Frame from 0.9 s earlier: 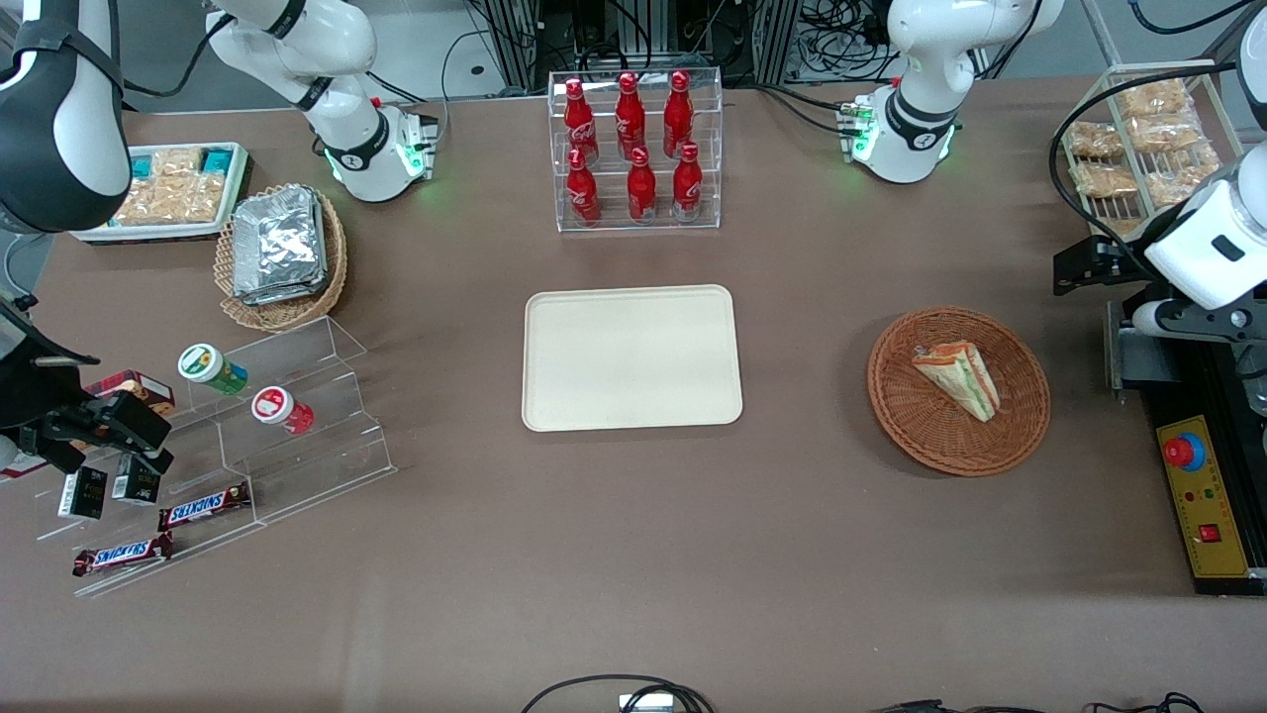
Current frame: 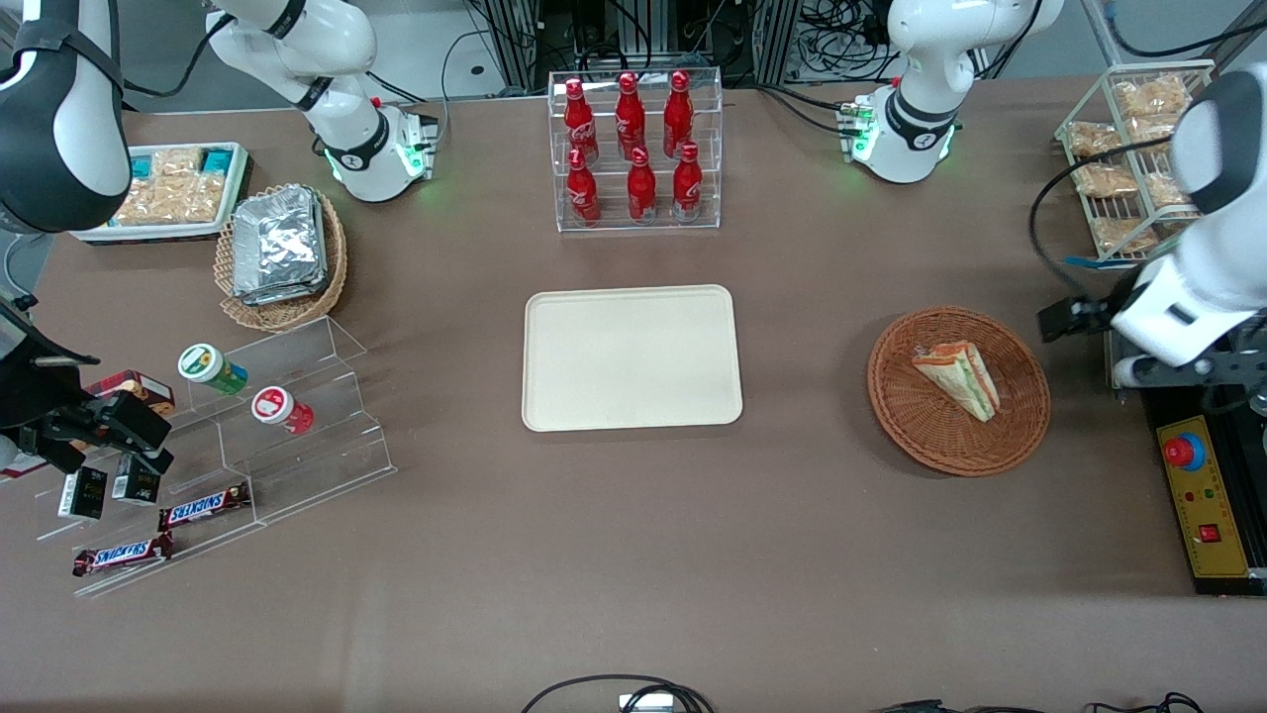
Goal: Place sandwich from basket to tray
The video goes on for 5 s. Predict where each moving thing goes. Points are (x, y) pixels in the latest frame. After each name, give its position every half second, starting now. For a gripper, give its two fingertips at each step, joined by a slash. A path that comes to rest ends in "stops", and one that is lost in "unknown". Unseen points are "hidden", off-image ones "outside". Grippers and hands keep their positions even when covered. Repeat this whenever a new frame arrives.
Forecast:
wrapped triangular sandwich: (960, 378) (960, 378) (960, 378) (960, 378) (960, 378) (963, 378) (975, 378) (938, 375) (841, 362) (765, 349) (715, 342)
gripper: (1049, 334)/(1127, 330) (995, 361)/(1053, 338) (968, 370)/(1016, 342) (943, 373)/(983, 344) (933, 377)/(971, 349) (950, 373)/(967, 360) (965, 369)/(976, 361) (935, 360)/(946, 354) (824, 340)/(836, 337) (752, 321)/(763, 320) (701, 322)/(712, 322)

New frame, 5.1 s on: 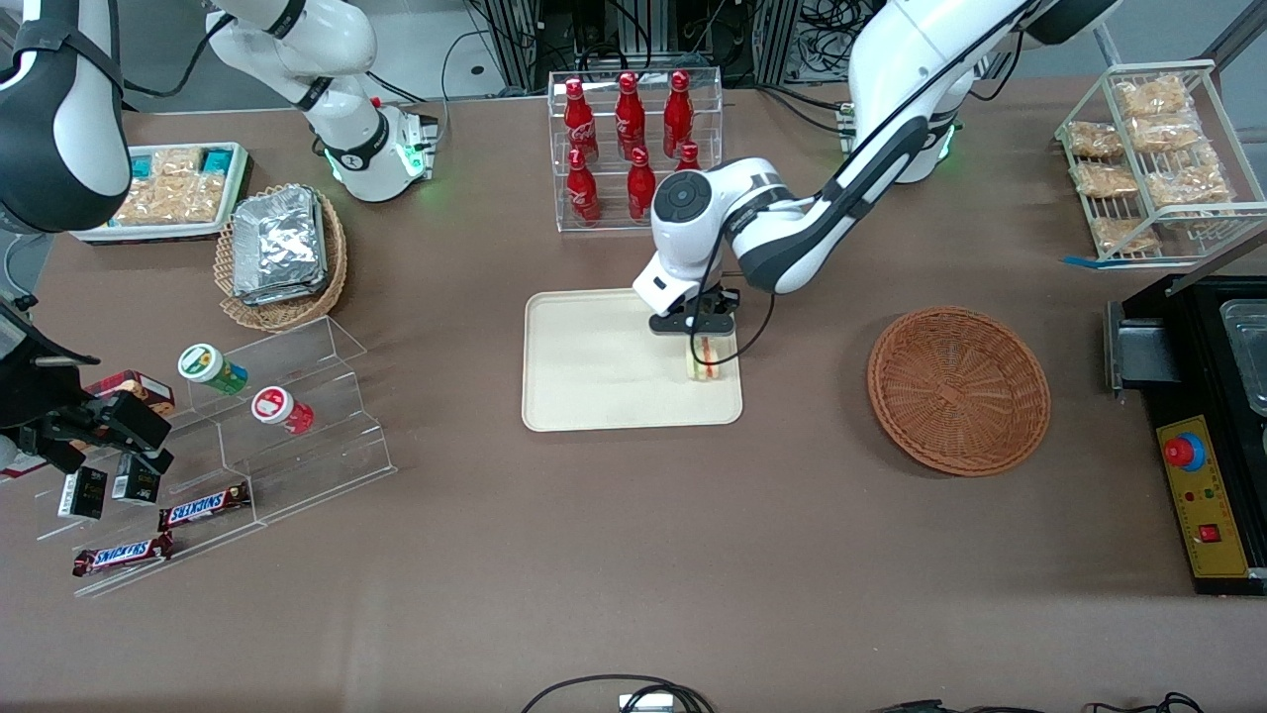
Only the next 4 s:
gripper: (695, 321)/(705, 321) (691, 324)/(701, 325) (674, 322)/(710, 324) (684, 363)/(740, 355) (760, 407)/(817, 379) (830, 418)/(888, 385) (943, 380)/(1012, 353) (1024, 323)/(1103, 312) (1056, 272)/(1142, 279)

